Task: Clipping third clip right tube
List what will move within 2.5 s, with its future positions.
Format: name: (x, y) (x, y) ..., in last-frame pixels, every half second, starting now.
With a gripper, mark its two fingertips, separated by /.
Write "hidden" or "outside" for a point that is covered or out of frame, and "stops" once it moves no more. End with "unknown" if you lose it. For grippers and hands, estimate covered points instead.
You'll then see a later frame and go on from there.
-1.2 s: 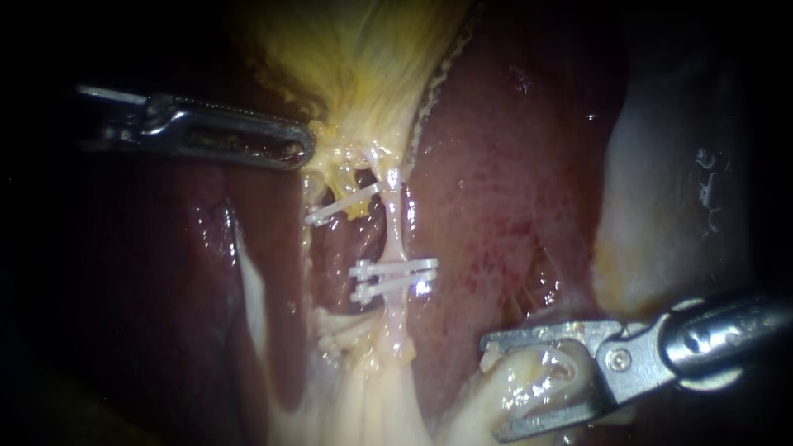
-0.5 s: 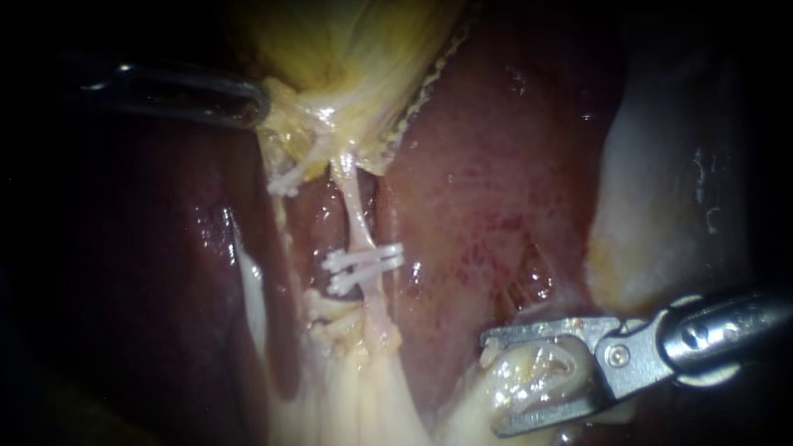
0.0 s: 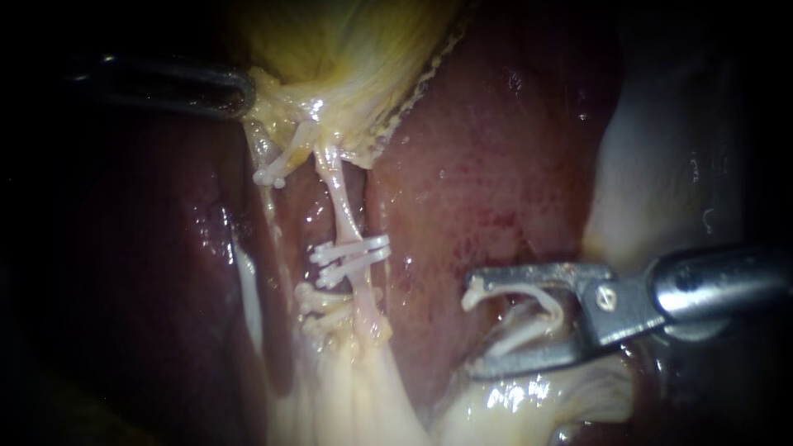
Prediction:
white surgical clip: (515, 317) (479, 236) (436, 217) (392, 213) (361, 206) (346, 183)
right gripper: (465, 278)/(467, 370) (436, 202)/(425, 284) (396, 190)/(382, 260) (354, 193)/(338, 253) (323, 193)/(313, 239) (299, 178)/(302, 212)

